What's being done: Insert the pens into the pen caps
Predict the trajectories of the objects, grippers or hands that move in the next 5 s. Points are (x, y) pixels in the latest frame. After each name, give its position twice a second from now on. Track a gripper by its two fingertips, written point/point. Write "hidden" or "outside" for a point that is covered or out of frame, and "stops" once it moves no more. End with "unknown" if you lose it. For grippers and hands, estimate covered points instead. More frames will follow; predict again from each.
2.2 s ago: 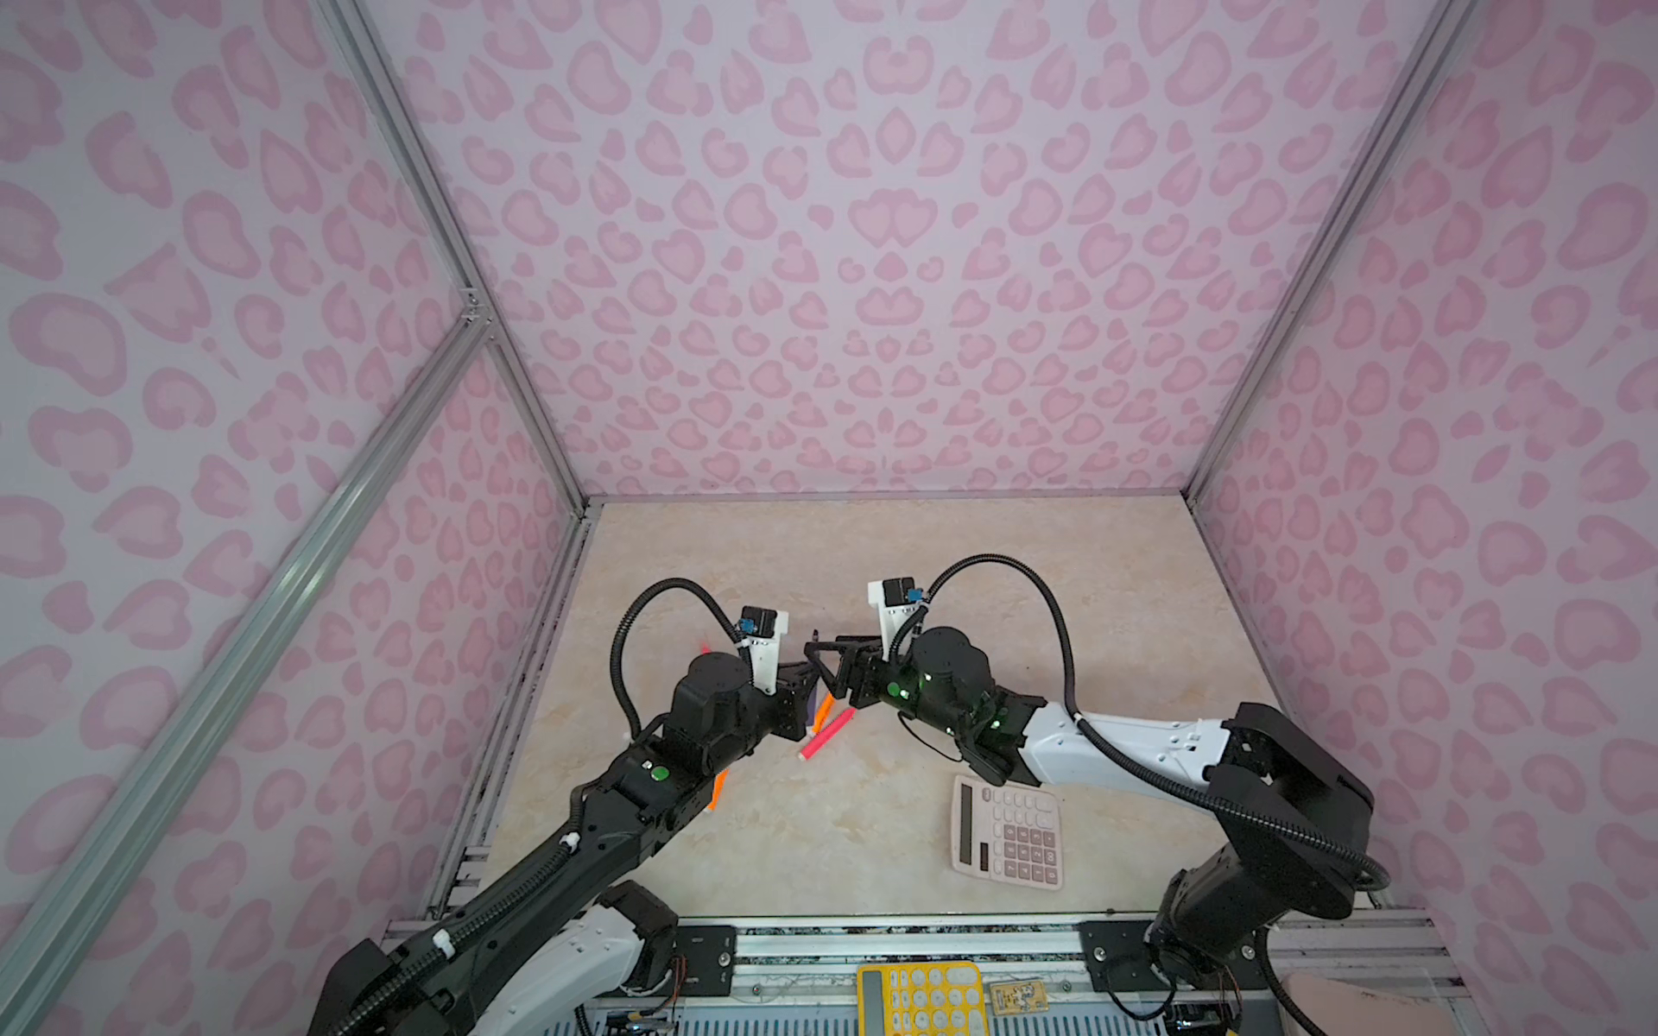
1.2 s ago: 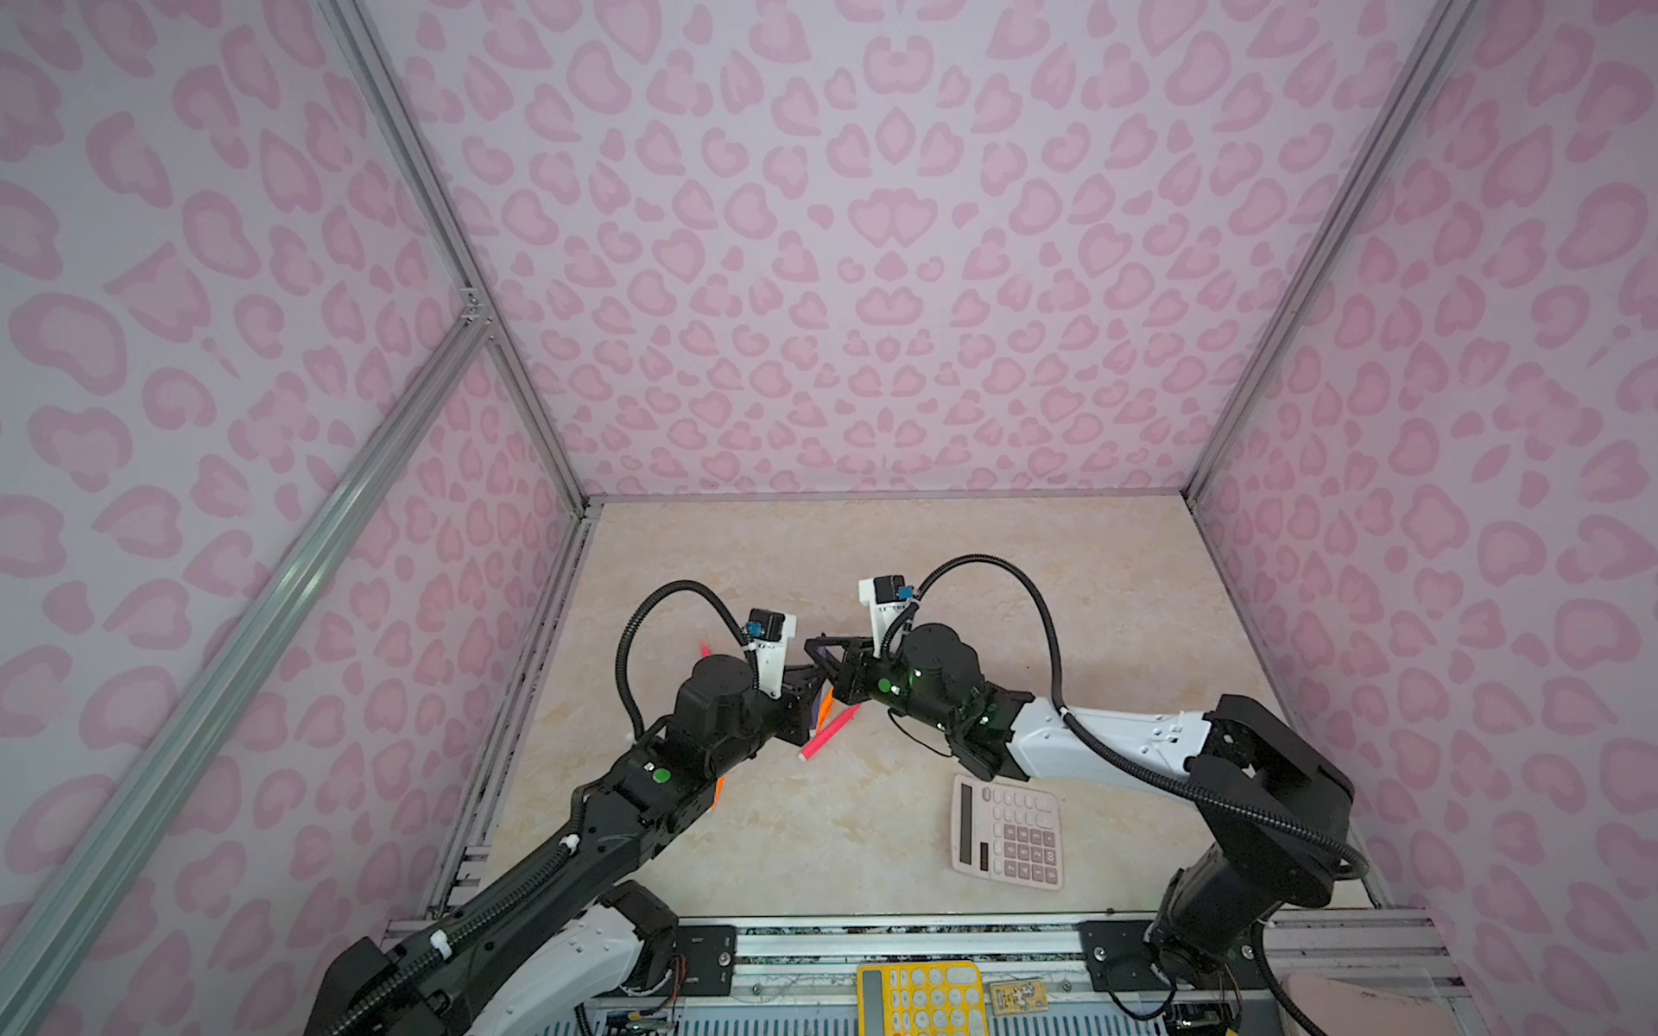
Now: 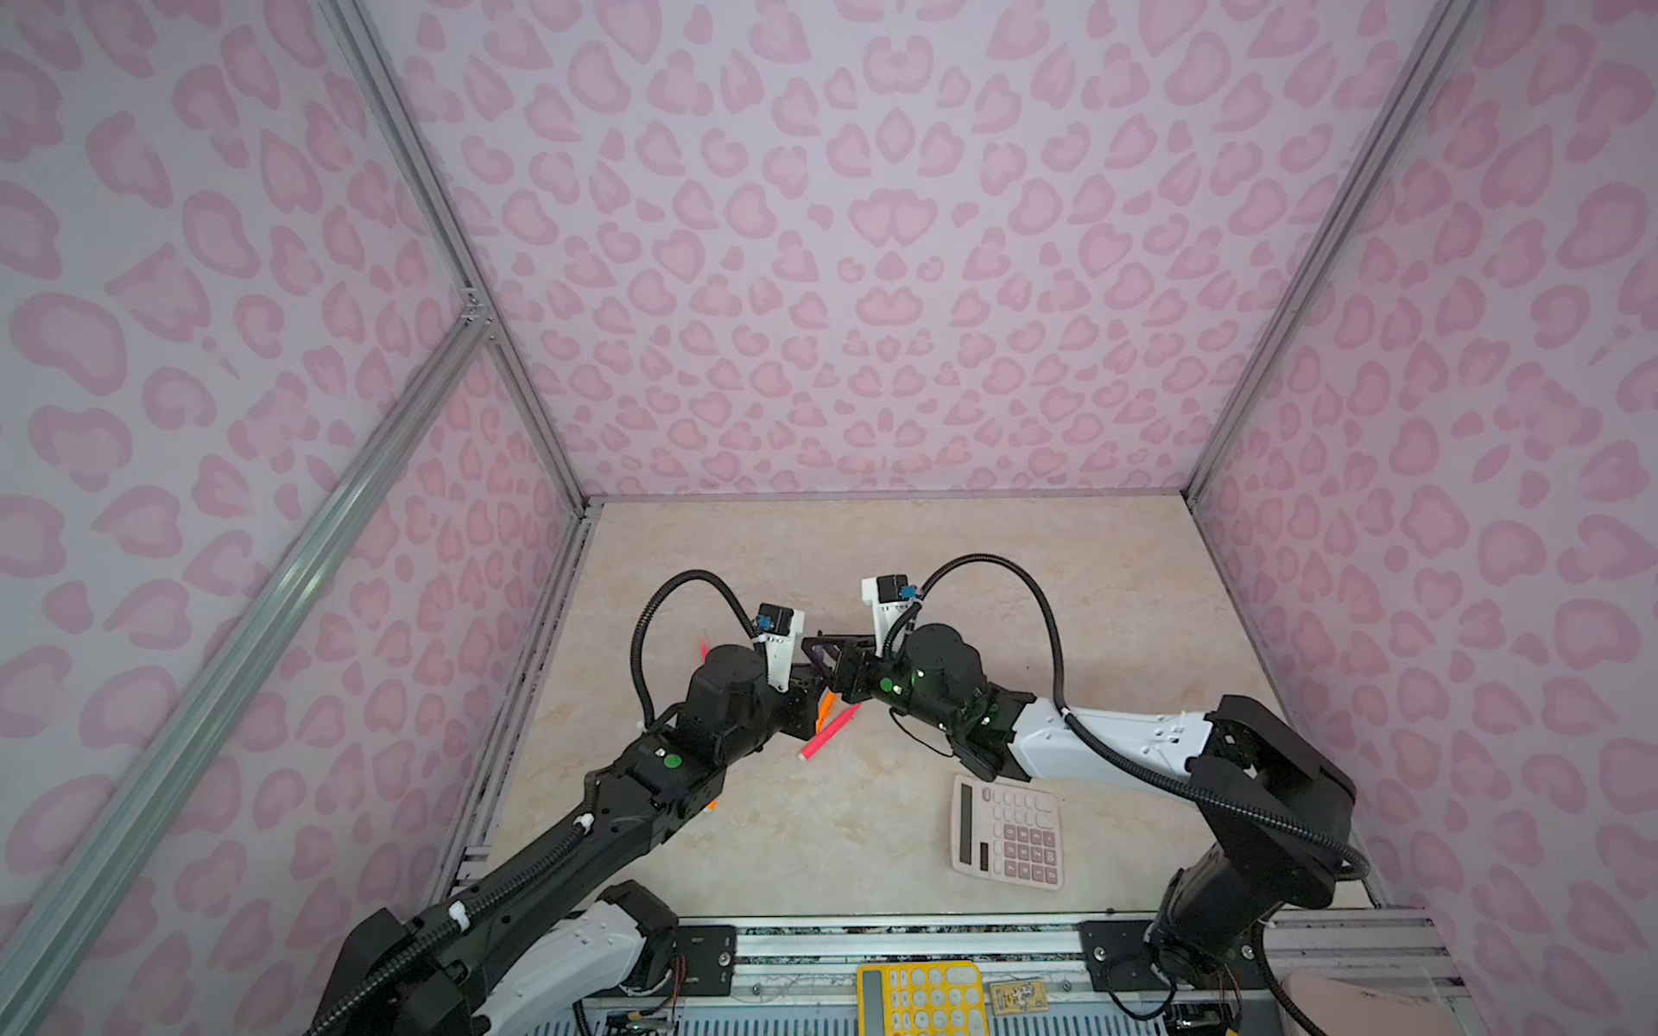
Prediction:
purple pen: (819, 686) hidden (663, 676) (663, 676) (664, 676) (666, 676) (666, 676) (671, 676) (683, 675) (715, 672) (715, 667)
robot's left gripper: (821, 668)/(828, 671) (697, 670)/(706, 667) (665, 679)/(674, 674) (667, 680)/(676, 675) (669, 680)/(678, 675) (671, 678)/(680, 673) (673, 677)/(681, 673) (677, 677)/(685, 673) (680, 675)/(689, 671) (722, 669)/(730, 666) (721, 663)/(729, 660)
robot's right gripper: (802, 644)/(820, 641) (824, 617)/(861, 612) (758, 598)/(796, 584) (746, 634)/(774, 611) (736, 633)/(766, 614) (741, 617)/(758, 610) (752, 621)/(758, 619) (812, 640)/(817, 637) (877, 672)/(883, 670) (879, 693)/(903, 683) (887, 689)/(903, 683)

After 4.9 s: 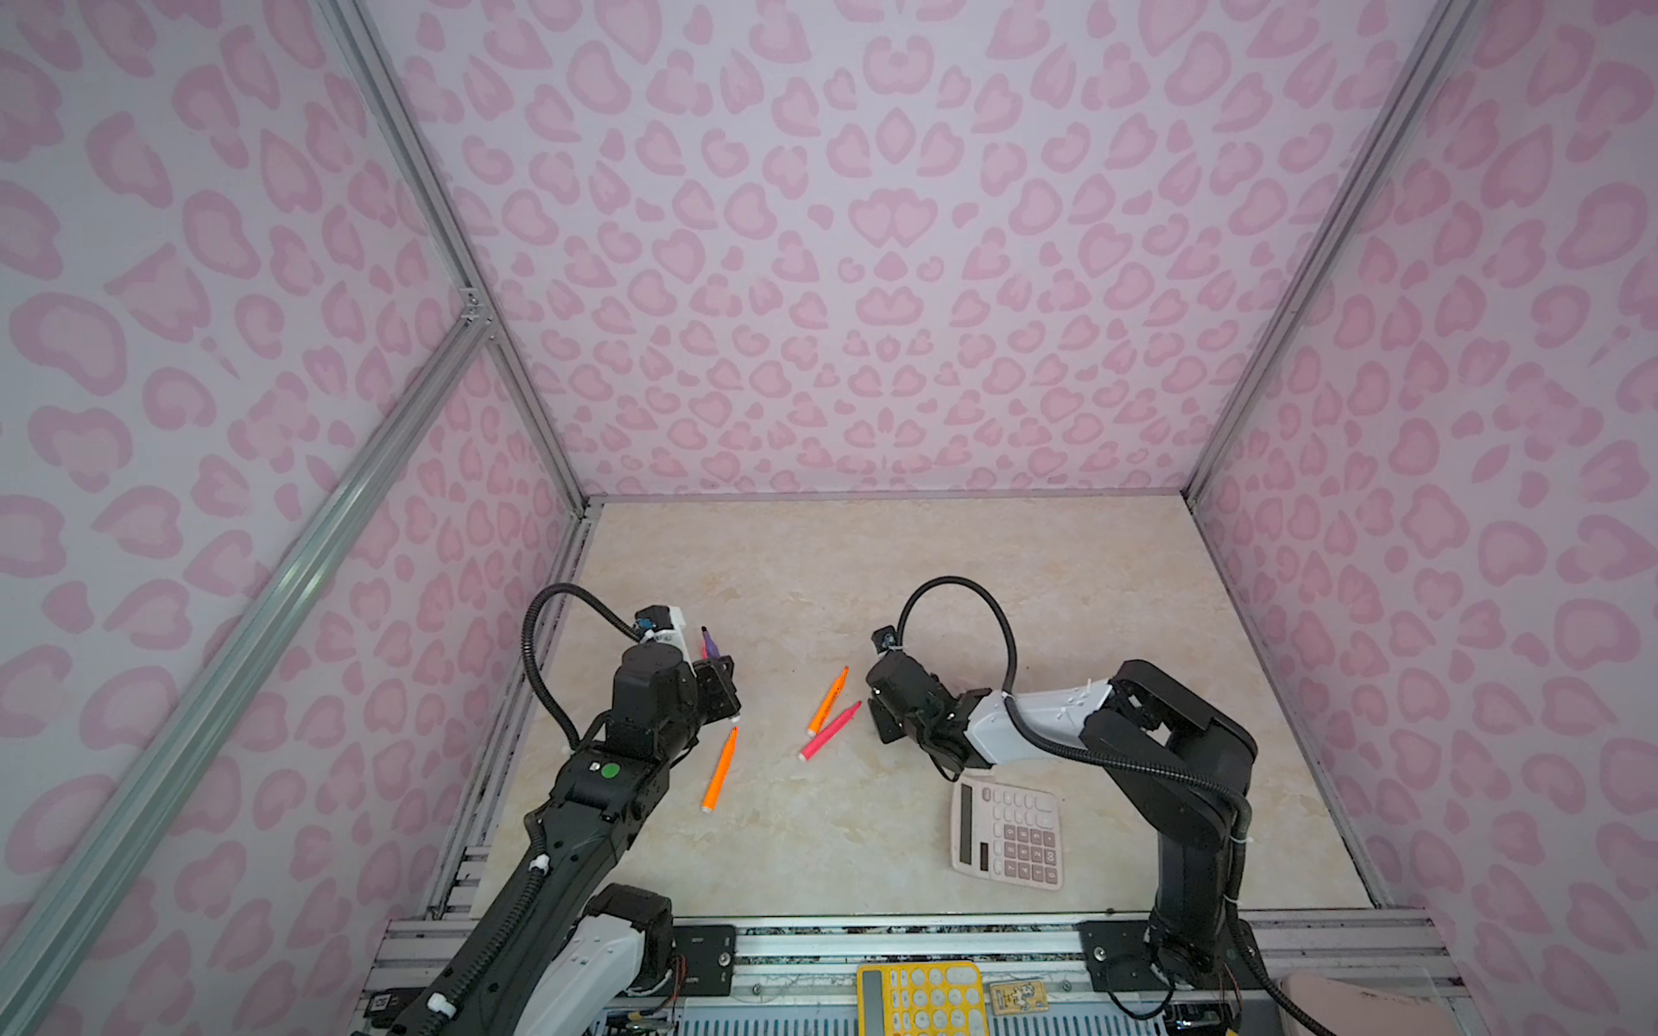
purple pen: (715, 668) (715, 666) (715, 666) (715, 666) (720, 666) (786, 670) (788, 667) (786, 666) (785, 666) (807, 680) (862, 701)
robot's left gripper: (721, 664)/(729, 661) (720, 661)/(728, 659) (720, 661)/(728, 658) (720, 661)/(728, 658) (726, 662)/(734, 659) (797, 667)/(806, 666) (793, 663)/(801, 662) (792, 661)/(800, 661) (791, 659)/(800, 659) (815, 674)/(823, 675) (878, 695)/(884, 699)
robot's right gripper: (883, 697)/(901, 690) (898, 692)/(919, 685) (906, 682)/(926, 677) (907, 669)/(927, 665) (919, 673)/(938, 669) (899, 657)/(917, 654) (886, 661)/(902, 657) (887, 663)/(899, 660) (897, 659)/(903, 658) (899, 574)/(905, 574) (921, 609)/(925, 610)

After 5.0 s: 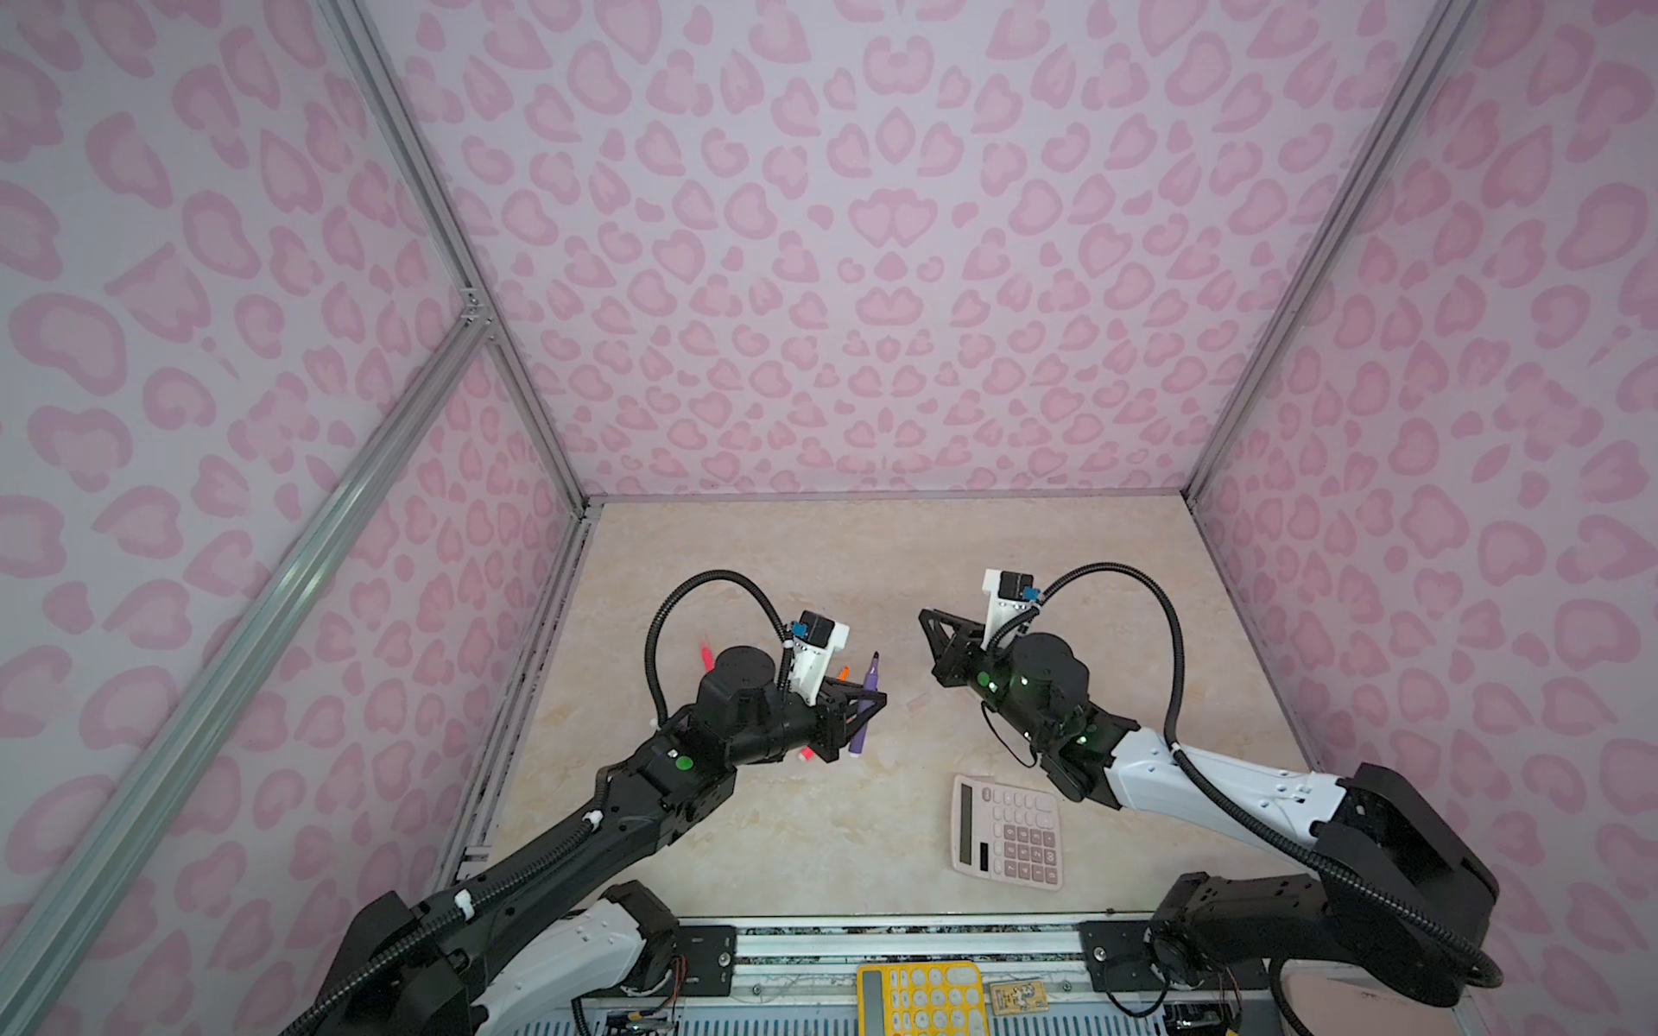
purple pen: (865, 702) (863, 700) (860, 697) (858, 697) (858, 697) (850, 702) (842, 706) (832, 698) stops
robot's left gripper: (878, 695)/(885, 699) (879, 693)/(885, 697) (872, 686)/(878, 690) (870, 686)/(877, 690) (869, 685)/(876, 689) (861, 683)/(868, 686) (852, 689)/(859, 693) (837, 678)/(845, 681) stops
robot's right gripper: (924, 613)/(928, 614) (912, 612)/(915, 611) (878, 621)/(881, 620) (870, 622)/(873, 621) (861, 618)/(864, 616) (854, 634)/(857, 632) (851, 653)/(855, 652) (832, 657)/(848, 651) (832, 600)/(854, 597) (821, 615)/(828, 614) (819, 621)/(824, 621)

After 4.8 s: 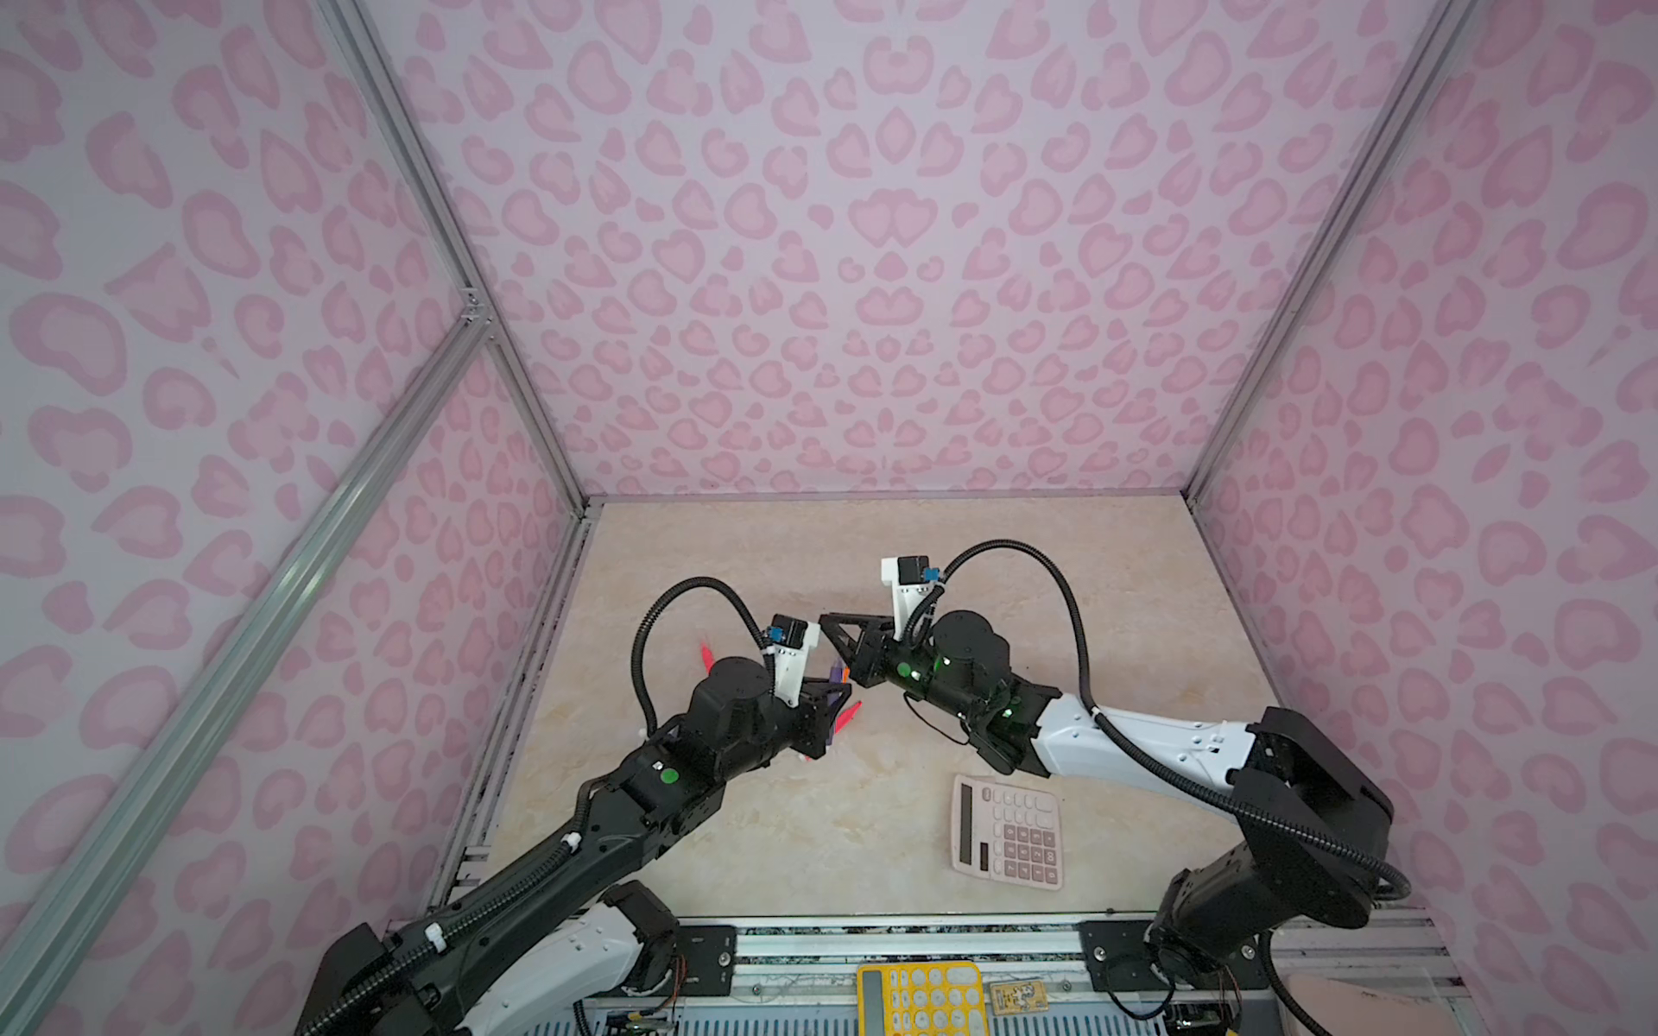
purple pen: (829, 697) (821, 707) (809, 722) (796, 730) (769, 704) (752, 677) stops
robot's left gripper: (840, 684)/(848, 687) (828, 687)/(835, 691) (815, 702)/(822, 705) (805, 711)/(812, 714) (803, 707)/(810, 709) (745, 663)/(754, 661) (753, 679)/(762, 677) (754, 679)/(762, 677) (750, 680)/(769, 675) (730, 693)/(752, 688) (644, 732)/(680, 715)
robot's right gripper: (821, 620)/(825, 619) (809, 629)/(814, 628) (797, 644)/(802, 642) (789, 656)/(794, 655) (795, 654)/(801, 652) (810, 659)/(836, 652) (814, 657)/(839, 651) (807, 656)/(831, 651) (806, 657)/(830, 652) (803, 652)/(828, 646) (820, 646)/(845, 641)

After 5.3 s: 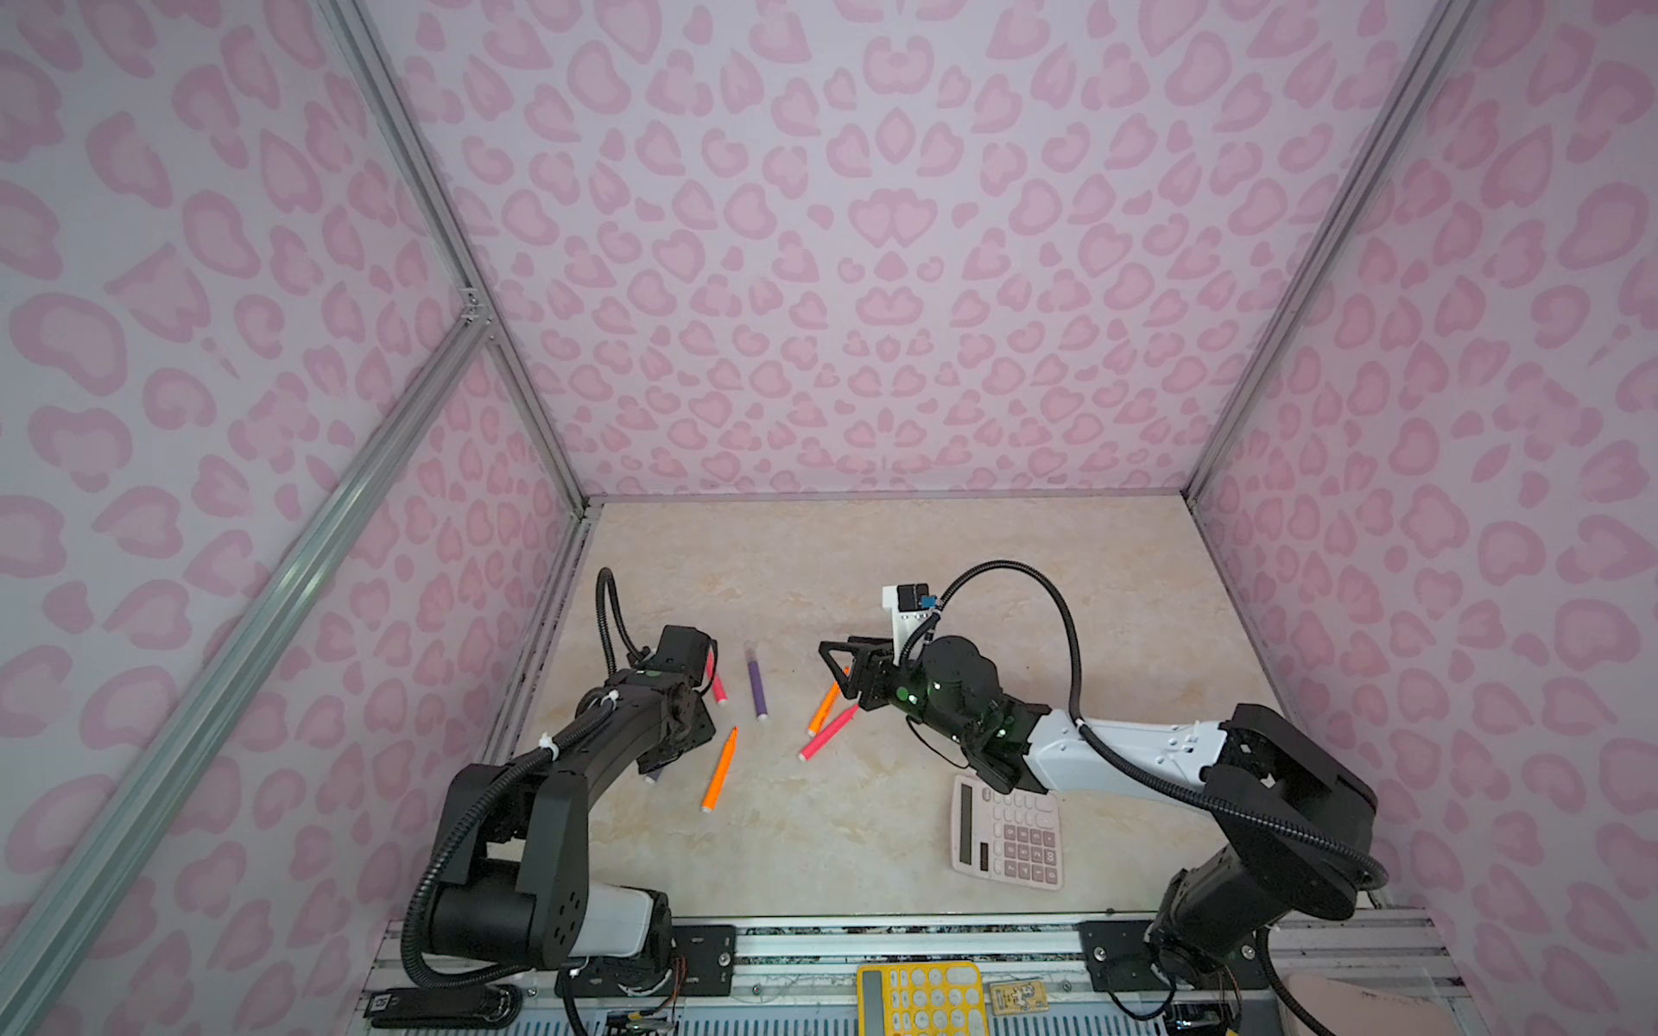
purple pen: (671, 743) (675, 739) (680, 737) (681, 736) (697, 720) (780, 661) (821, 675) (863, 689) (863, 692) (863, 692) (843, 681)
robot's left gripper: (655, 748)/(687, 734) (664, 748)/(692, 736) (671, 741)/(689, 733) (677, 734)/(687, 730) (671, 711)/(677, 707) (801, 656)/(807, 656) (866, 666)/(872, 669) (872, 675)/(878, 678) (870, 675)/(878, 679) (874, 678)/(885, 685) (848, 653)/(855, 655)
robot's right gripper: (822, 645)/(847, 641) (830, 644)/(855, 640) (830, 645)/(855, 641) (829, 646)/(855, 642) (831, 646)/(856, 643) (856, 637)/(883, 635) (857, 642)/(880, 640) (859, 646)/(868, 645) (864, 645)/(868, 644) (863, 649)/(866, 649) (869, 640)/(891, 637)

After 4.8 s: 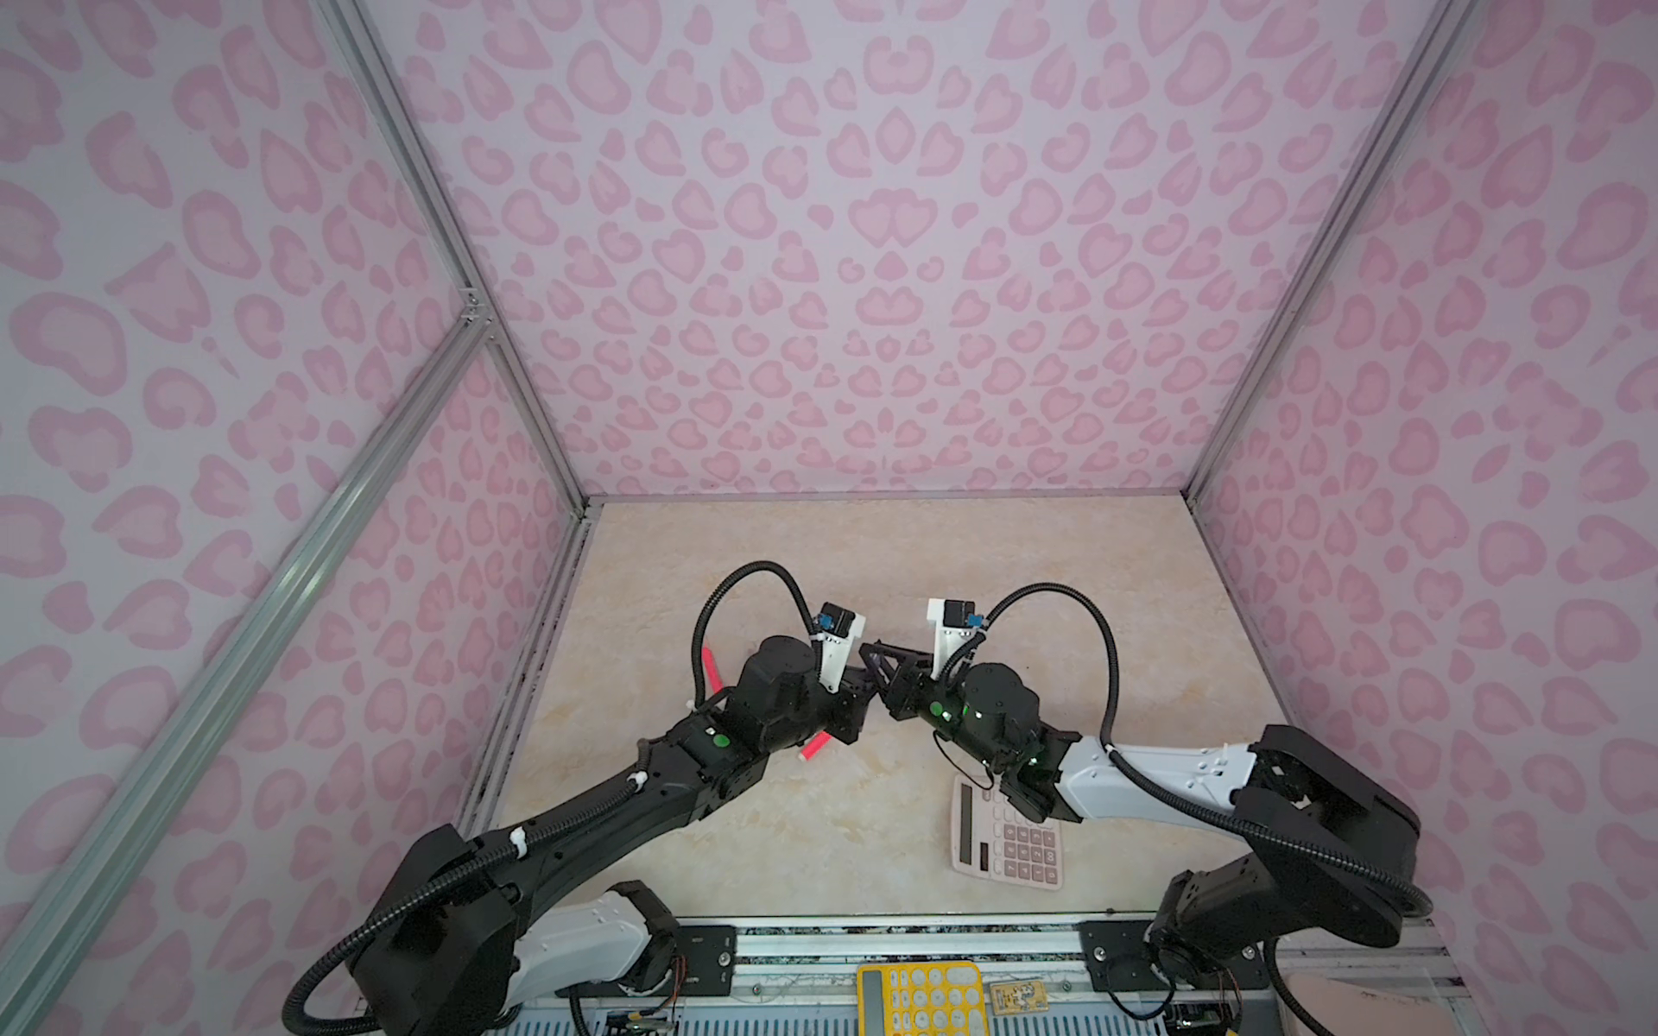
purple pen: (860, 692) (816, 666) (820, 662) (824, 658) (830, 669) (834, 676) (834, 676) (836, 676) (838, 678) (883, 689) (923, 700)
robot's left gripper: (874, 676)/(880, 679) (813, 658)/(821, 658) (796, 633)/(805, 632) (824, 649)/(833, 649) (832, 670)/(840, 669) (832, 669)/(840, 668) (832, 669)/(841, 668) (834, 671)/(843, 670) (835, 670)/(843, 669) (903, 686)/(911, 687) (941, 700)/(948, 703)
robot's right gripper: (861, 649)/(871, 648) (890, 644)/(919, 644) (946, 659)/(977, 667) (915, 679)/(947, 682) (904, 706)/(934, 708) (893, 707)/(923, 709) (890, 701)/(920, 700) (898, 696)/(922, 695) (911, 696)/(919, 695) (940, 682)/(946, 683) (1011, 649)/(1016, 651)

